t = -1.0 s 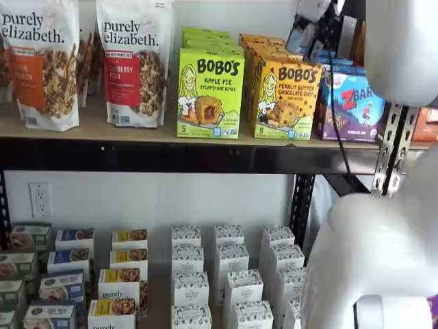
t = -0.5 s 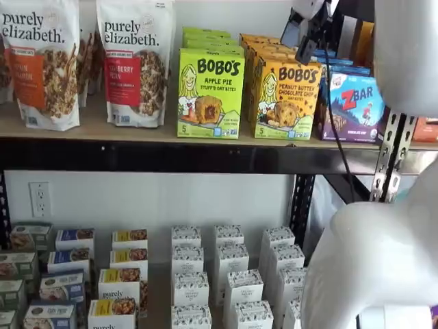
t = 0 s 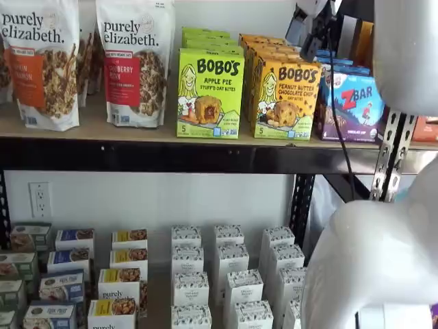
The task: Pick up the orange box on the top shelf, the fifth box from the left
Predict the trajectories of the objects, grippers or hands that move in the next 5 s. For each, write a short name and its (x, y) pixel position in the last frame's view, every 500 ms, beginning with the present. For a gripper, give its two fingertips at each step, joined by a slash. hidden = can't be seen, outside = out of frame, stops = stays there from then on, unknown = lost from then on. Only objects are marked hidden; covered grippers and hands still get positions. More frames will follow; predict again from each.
robot gripper: (305, 60)/(291, 43) (307, 57)/(292, 40) (298, 64)/(285, 46) (290, 69)/(277, 53) (289, 77)/(276, 60) (290, 88)/(278, 69) (288, 91)/(276, 72) (285, 91)/(275, 72) (284, 89)/(276, 71) (283, 89)/(277, 74) (282, 90)/(278, 78)

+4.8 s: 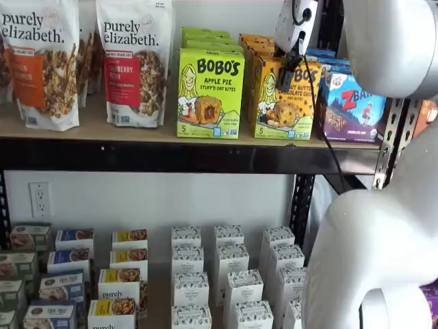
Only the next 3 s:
orange Bobo's oat bites box: (285, 99) (285, 99) (286, 97) (289, 93) (291, 90) (298, 87) (306, 96)
robot gripper: (283, 90)/(278, 77) (282, 91)/(278, 79) (282, 90)/(278, 79) (284, 86)/(280, 75) (285, 82)/(281, 71) (293, 79)/(288, 68) (301, 88)/(296, 75)

